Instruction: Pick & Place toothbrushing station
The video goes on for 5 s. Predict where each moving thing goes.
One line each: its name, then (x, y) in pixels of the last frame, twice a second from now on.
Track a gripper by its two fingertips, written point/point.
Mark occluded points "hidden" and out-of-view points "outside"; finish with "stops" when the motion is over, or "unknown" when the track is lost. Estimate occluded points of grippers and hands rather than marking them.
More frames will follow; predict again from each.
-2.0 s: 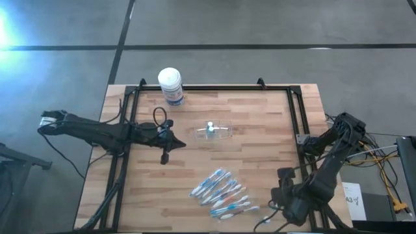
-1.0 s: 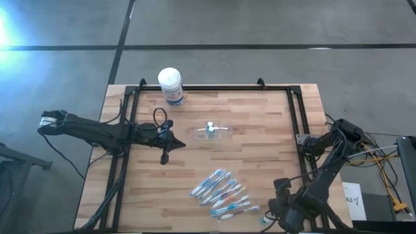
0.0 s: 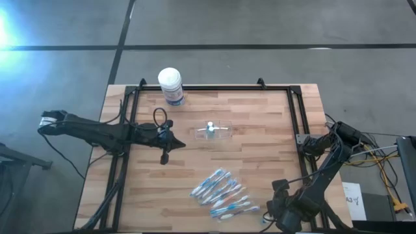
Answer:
robot's right gripper: (280, 212)/(277, 202) (279, 209)/(277, 203) (278, 206)/(276, 202) (264, 176)/(264, 171) (239, 128)/(239, 124) (225, 125)/(222, 121) (221, 120)/(218, 117) (221, 119)/(220, 116) (218, 116)/(219, 113) (218, 120)/(219, 116) (216, 121)/(217, 118)

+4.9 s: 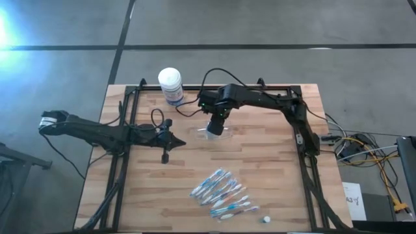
robot's right gripper: (216, 121)/(218, 117) (215, 122)/(216, 119) (215, 122)/(216, 119) (216, 123)/(218, 119) (218, 122)/(219, 117) (231, 120)/(231, 115) (261, 156)/(260, 152) (268, 179)/(268, 176) (266, 193)/(265, 190) (270, 218)/(265, 208) (271, 225)/(264, 214)

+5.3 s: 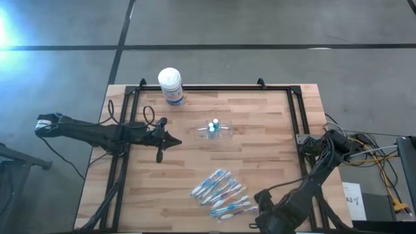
small teal bottle with white cap: hidden hidden hidden (255, 203) (240, 140) (227, 120) (216, 122) hidden hidden hidden hidden
robot's right gripper: (271, 225)/(264, 214) (270, 224)/(263, 215) (267, 222)/(265, 218) (264, 208)/(262, 204) (242, 137)/(243, 133) (229, 123)/(230, 120) (219, 120)/(220, 117) (217, 122)/(219, 119) (216, 123)/(217, 120) (217, 125)/(218, 122) (217, 127)/(219, 121)

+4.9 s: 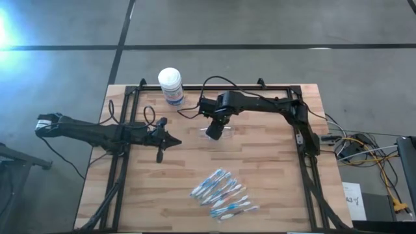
robot's left gripper: (182, 142)/(182, 143) (181, 143)/(181, 144) (179, 144)/(179, 144) (183, 142)/(183, 142) (188, 137)/(188, 137) (193, 132)/(193, 132) (194, 130)/(194, 130) (194, 130)/(194, 130) (195, 130)/(195, 130) (194, 143)/(194, 143) (200, 160)/(200, 161)
robot's right gripper: (217, 126)/(219, 122) (220, 121)/(222, 115) (236, 121)/(237, 118) (247, 124)/(248, 124) (248, 125)/(248, 125) (239, 127)/(239, 127) (230, 131)/(230, 131) (231, 133)/(231, 133) (234, 131)/(234, 131) (245, 139)/(245, 139) (251, 144)/(251, 144)

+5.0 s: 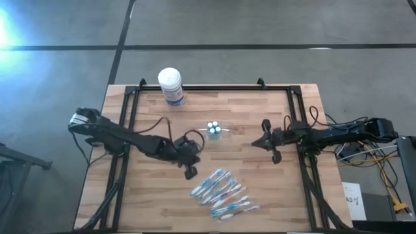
wrapped blue and white toothbrush: (205, 183) (204, 181) (203, 180) (202, 178) (201, 166) (204, 146) (204, 123) (205, 119) stops
robot's left gripper: (200, 160)/(200, 161) (206, 173)/(209, 181) (206, 171)/(209, 179) (205, 171)/(206, 176) (207, 164)/(207, 164) (207, 143)/(207, 143) (201, 121)/(201, 121) (205, 114)/(205, 114) (206, 117)/(206, 117) (201, 119)/(201, 119) (200, 116)/(202, 118)

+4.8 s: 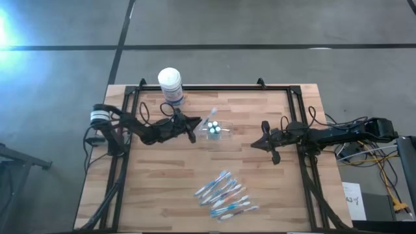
robot's left gripper: (200, 117)/(202, 119) (202, 124)/(202, 128) (195, 140)/(195, 141) (201, 165)/(202, 165) (209, 182)/(210, 188) (210, 180)/(210, 187) (203, 176)/(203, 183) (202, 168)/(203, 175) (213, 169)/(213, 177) (213, 169)/(213, 176) (215, 169)/(215, 170)

